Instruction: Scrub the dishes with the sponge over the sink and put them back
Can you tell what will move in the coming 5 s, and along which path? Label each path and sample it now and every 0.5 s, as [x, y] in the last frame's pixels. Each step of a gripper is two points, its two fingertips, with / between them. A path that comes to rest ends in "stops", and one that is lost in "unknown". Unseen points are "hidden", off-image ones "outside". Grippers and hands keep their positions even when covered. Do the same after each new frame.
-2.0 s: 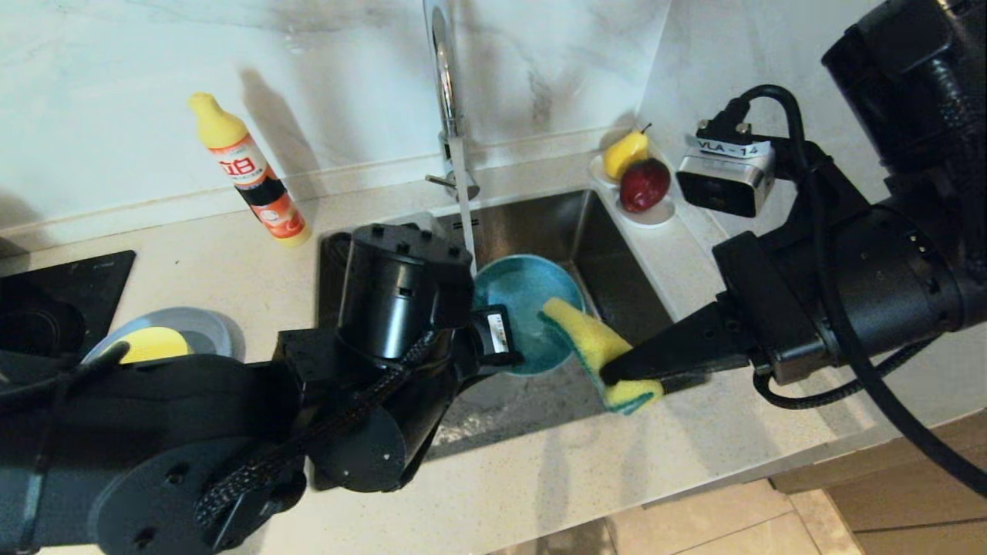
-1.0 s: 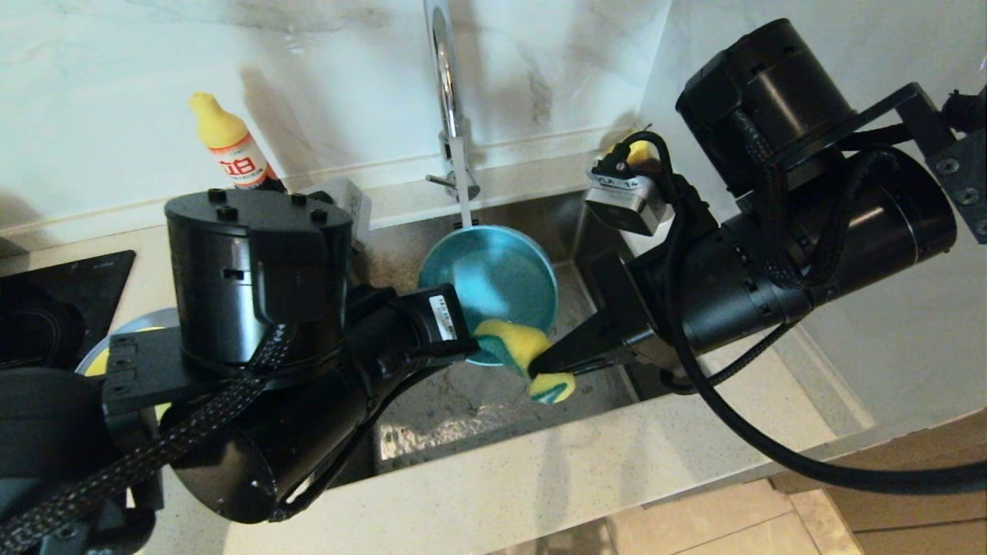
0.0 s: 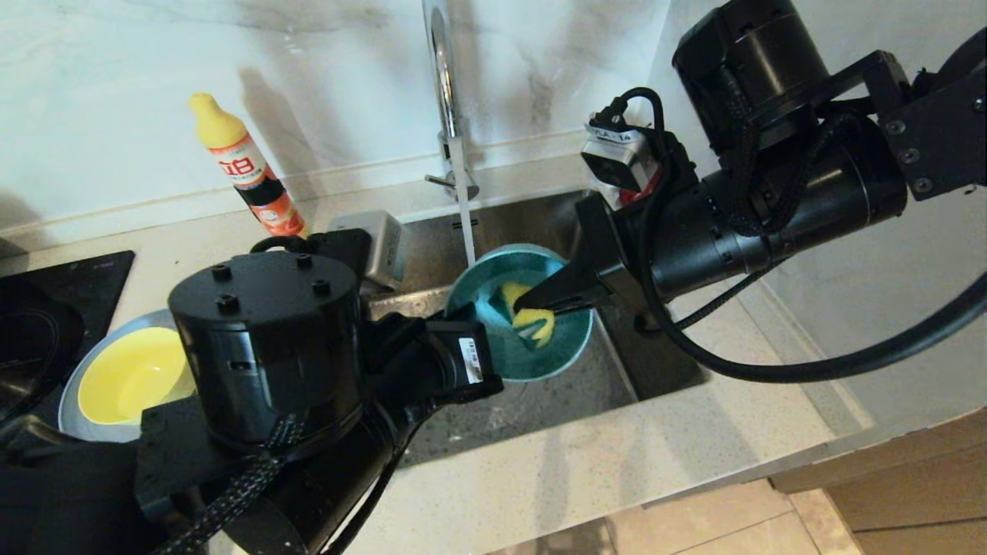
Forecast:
blue bowl: [520, 311] [517, 313] [504, 301] [492, 289] [490, 276] [490, 277] [495, 274] [494, 274] [493, 278] [487, 268] [476, 250]
yellow and green sponge: [520, 313] [528, 291] [535, 288] [540, 286] [522, 287] [507, 265] [499, 274] [512, 262] [523, 258] [515, 270] [498, 289]
robot's left gripper: [467, 310]/[469, 310] [466, 318]/[468, 318] [461, 318]/[463, 318] [440, 281]/[442, 281] [441, 277]/[443, 277] [441, 271]/[443, 271] [444, 270]/[446, 270] [440, 271]/[443, 271] [439, 286]/[442, 286] [426, 258]/[428, 258] [422, 241]/[424, 241]
robot's right gripper: [514, 304]/[516, 305] [529, 273]/[531, 274] [544, 251]/[545, 253] [558, 297]/[559, 298] [525, 300]/[527, 301] [505, 271]/[506, 272] [510, 278]/[512, 279] [530, 256]/[531, 257] [542, 230]/[544, 231] [528, 277]/[530, 278] [499, 326]/[501, 327]

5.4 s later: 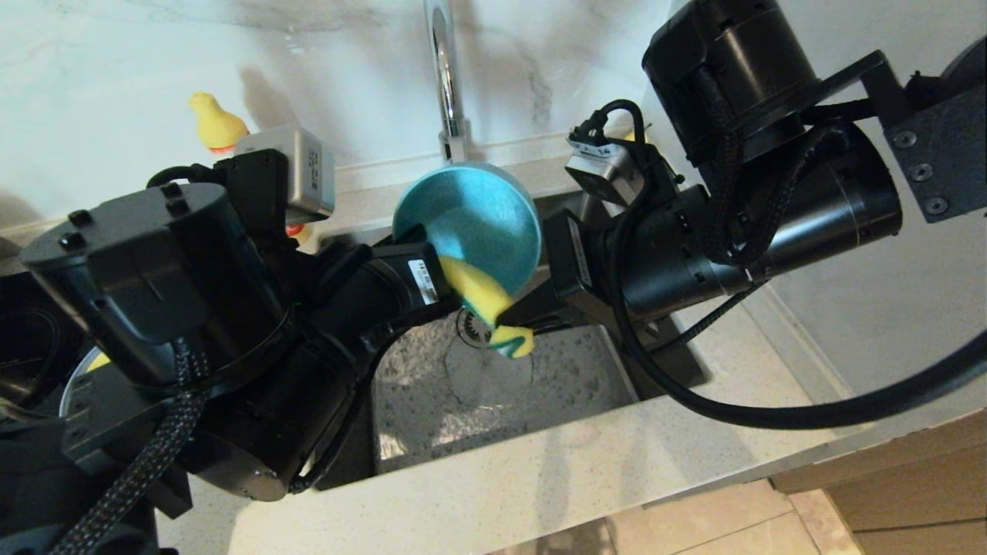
blue bowl: [467, 236] [466, 246] [470, 261] [464, 280] [456, 299] [441, 357] [441, 350] [447, 320] [447, 318] [453, 309] [455, 301]
yellow and green sponge: [484, 304] [496, 266] [511, 247] [543, 223] [577, 197] [636, 209] [659, 244] [670, 275] [671, 276] [678, 279] [683, 285]
robot's left gripper: [413, 232]/[416, 232] [413, 242]/[415, 242] [415, 265]/[417, 265] [422, 270]/[424, 270] [408, 294]/[409, 294] [397, 364]/[398, 364] [387, 361]/[389, 360] [410, 339]/[411, 338] [414, 338]/[415, 338] [421, 331]/[422, 330] [430, 323]/[431, 322]
robot's right gripper: [489, 326]/[491, 327] [500, 282]/[501, 283] [534, 232]/[535, 233] [535, 212]/[536, 213] [574, 186]/[576, 187] [643, 206]/[644, 207] [674, 241]/[675, 243] [676, 277]/[677, 278] [674, 277]/[675, 278] [680, 278]/[681, 279] [686, 290]/[687, 291]

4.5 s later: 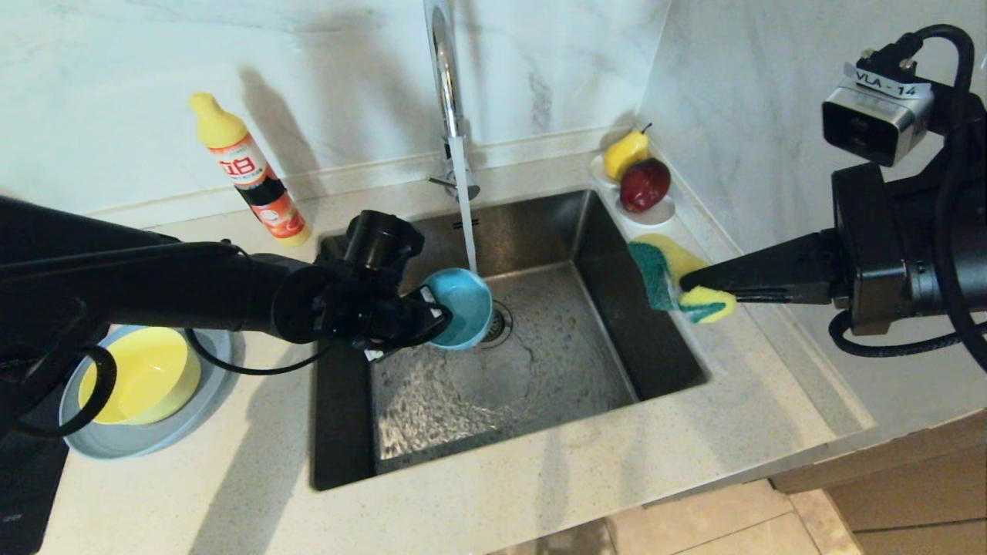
blue bowl: [453, 308] [455, 301] [452, 304] [447, 300] [444, 283] [440, 278] [441, 279] [438, 281] [437, 285] [445, 287] [450, 276]
yellow and green sponge: [679, 279] [684, 285] [689, 285] [693, 285] [694, 292] [696, 294] [696, 300] [697, 302] [699, 304] [700, 310] [703, 313]
robot's left gripper: [422, 329]/[423, 329] [429, 321]/[430, 321] [420, 333]/[421, 333] [416, 324]/[417, 323] [419, 307]/[420, 306] [414, 302]/[415, 301] [421, 308]/[422, 307] [414, 313]/[415, 312] [421, 318]/[422, 317] [427, 318]/[428, 317] [434, 309]/[435, 308]
robot's right gripper: [681, 280]/[682, 281] [687, 290]/[688, 292] [691, 288]/[692, 290] [697, 288]/[698, 289] [698, 295]/[699, 296] [699, 300]/[700, 301] [699, 304]/[699, 305] [701, 307]/[702, 307] [703, 311]/[703, 312] [704, 315]/[704, 316] [707, 318]/[708, 319]

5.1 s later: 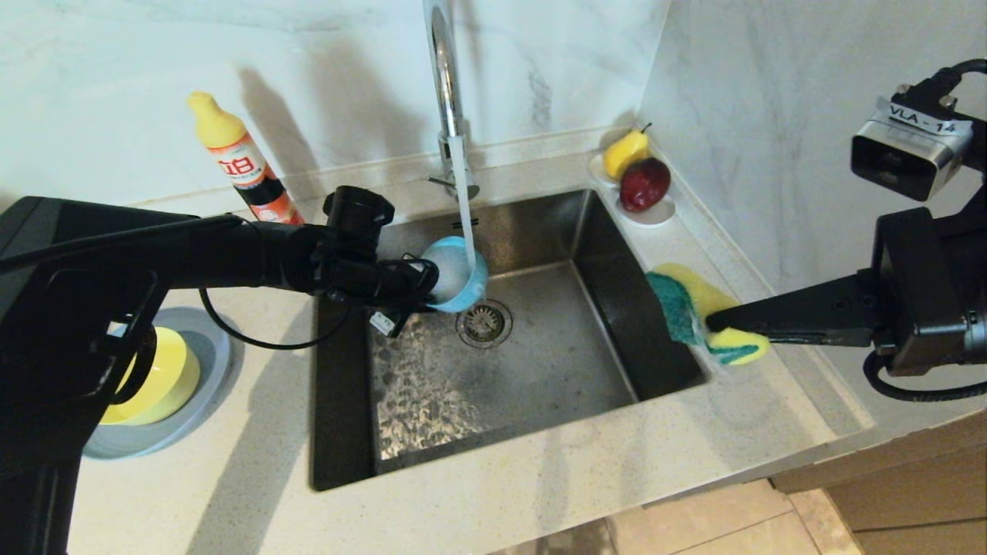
blue bowl: [450, 274] [450, 279] [448, 292] [414, 296] [388, 274] [360, 216] [338, 186] [350, 208] [338, 185] [334, 186] [330, 210]
yellow and green sponge: [703, 313] [702, 323] [702, 327] [703, 330] [704, 331] [710, 329] [707, 327] [703, 327] [705, 325] [706, 325] [710, 336]
robot's left gripper: [435, 307]/[436, 305] [439, 293]/[439, 292] [432, 319]/[433, 318] [379, 320]/[380, 320] [354, 291]/[356, 291] [320, 219]/[321, 218] [295, 187]/[296, 186] [306, 206]/[308, 206] [293, 183]/[295, 182] [284, 172]/[286, 172] [291, 211]/[292, 211]
robot's right gripper: [707, 319]/[708, 320] [705, 328]/[706, 329] [705, 333]/[706, 333] [705, 335]/[706, 336] [709, 339]/[710, 340] [715, 335]/[716, 336] [711, 333]/[712, 334] [706, 333]/[706, 334] [708, 331]/[708, 332] [709, 329]/[710, 330] [712, 343]/[713, 343]

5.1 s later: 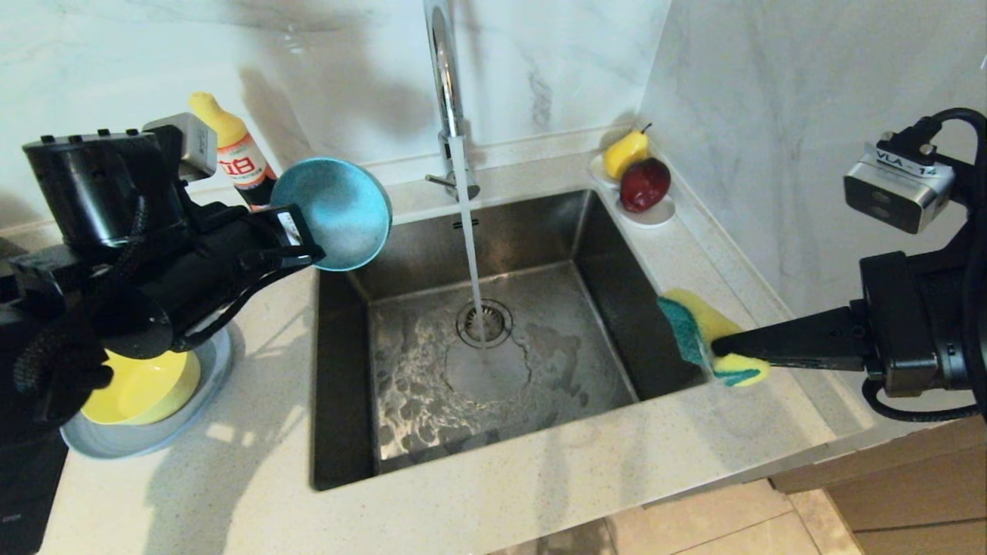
blue bowl: [330, 214] [262, 248] [146, 246] [32, 245] [7, 290] [0, 335] [7, 318] [17, 306] [27, 308] [34, 313] [37, 314]
yellow and green sponge: [711, 338] [717, 342] [714, 346] [711, 352] [712, 356] [714, 358] [719, 358] [721, 363] [721, 368] [723, 371] [726, 375]
robot's left gripper: [290, 219]/[292, 218] [229, 271]/[230, 271] [87, 273]/[89, 271] outside outside outside outside outside [6, 358]/[6, 357] [9, 356]/[9, 355] outside/[14, 336]
robot's right gripper: [713, 343]/[714, 344] [720, 347]/[721, 348] [713, 356]/[714, 356] [713, 358]/[714, 359] [713, 365]/[714, 366] [715, 365]/[716, 365] [720, 365]/[721, 365] [723, 371]/[724, 372] [721, 375]/[722, 375] [727, 380]/[728, 380] [734, 380]/[735, 380]

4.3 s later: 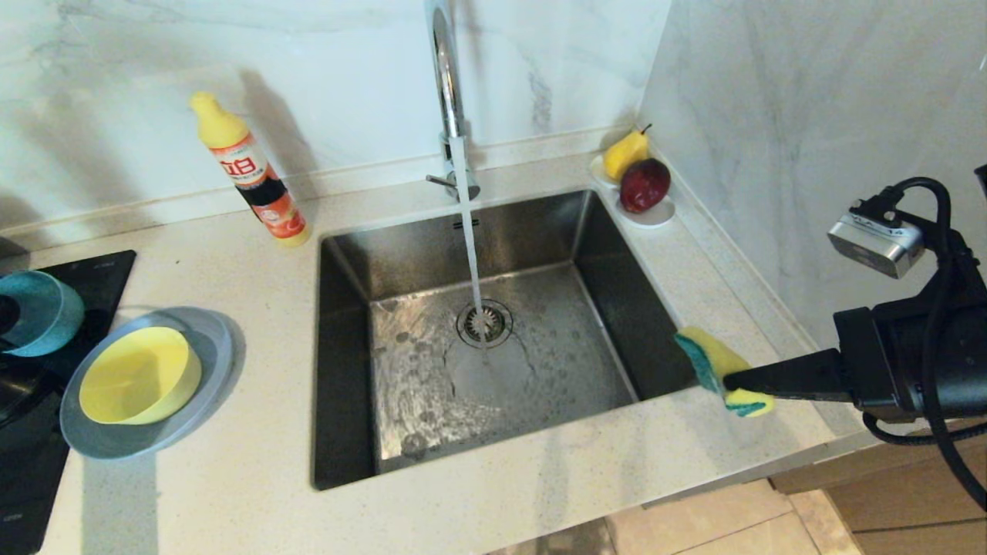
yellow and green sponge: [722, 370] [725, 373] [729, 377] [732, 381] [736, 385] stops
robot's left gripper: [6, 360]/[7, 359] [1, 358]/[9, 345] outside/[12, 317] outside/[12, 231] outside/[58, 282] [28, 335]/[29, 334] [18, 380]/[71, 357] [61, 406]/[137, 371] [76, 408]/[159, 370] [82, 405]/[165, 364] [103, 397]/[151, 373]
robot's right gripper: [725, 379]/[726, 379] [733, 379]/[734, 379] [734, 382]/[735, 383] [734, 387]/[735, 388] [739, 394]/[740, 394] stops

